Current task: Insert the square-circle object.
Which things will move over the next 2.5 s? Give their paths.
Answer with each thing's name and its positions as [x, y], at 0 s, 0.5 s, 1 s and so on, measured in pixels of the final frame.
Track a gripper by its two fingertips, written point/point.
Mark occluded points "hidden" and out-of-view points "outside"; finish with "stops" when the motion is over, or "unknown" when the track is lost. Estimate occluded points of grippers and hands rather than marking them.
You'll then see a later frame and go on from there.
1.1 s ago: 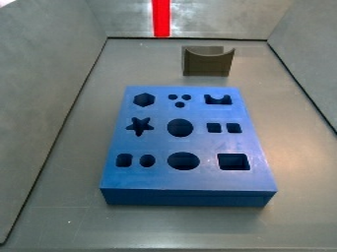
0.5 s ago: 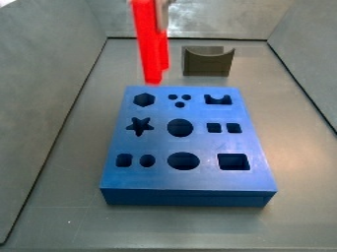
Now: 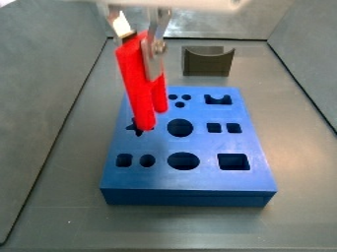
red square-circle peg: [142, 79] [133, 88] [124, 97] [115, 106] [116, 109] [130, 129]
robot gripper: [155, 79]/[136, 66] [139, 90]/[129, 77] [124, 101]/[122, 87] [108, 113]/[114, 97] [110, 117]/[116, 103] [125, 136]/[128, 122]

